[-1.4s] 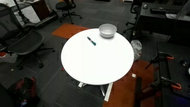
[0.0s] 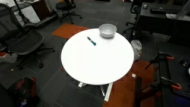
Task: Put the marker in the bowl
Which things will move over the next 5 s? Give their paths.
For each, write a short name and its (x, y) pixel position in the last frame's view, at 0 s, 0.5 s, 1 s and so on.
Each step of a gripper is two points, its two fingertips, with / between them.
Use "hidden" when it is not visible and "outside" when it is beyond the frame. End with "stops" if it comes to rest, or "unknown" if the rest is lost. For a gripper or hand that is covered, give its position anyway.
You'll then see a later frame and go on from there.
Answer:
teal marker: (91, 41) (91, 41) (91, 41) (91, 41) (91, 41) (91, 41) (91, 41) (91, 41) (91, 41) (90, 35) (97, 23)
gripper: outside/(126, 1) (114, 15)/(108, 20) (105, 26)/(97, 31) (100, 30)/(92, 34) (98, 33)/(90, 36) (96, 36)/(88, 40) (96, 37)/(88, 41) (94, 40)/(89, 42) (92, 41)/(90, 41) (89, 34)/(88, 35) (98, 20)/(96, 21)

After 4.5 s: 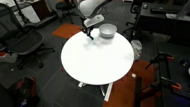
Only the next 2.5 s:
teal marker: (89, 36) (97, 23) (108, 20) (108, 23) hidden (106, 32)
gripper: (89, 35)/(88, 35) (97, 21)/(95, 22) (109, 19)/(107, 20) (108, 22)/(107, 22) (110, 25)/(106, 25) (113, 23)/(104, 25)

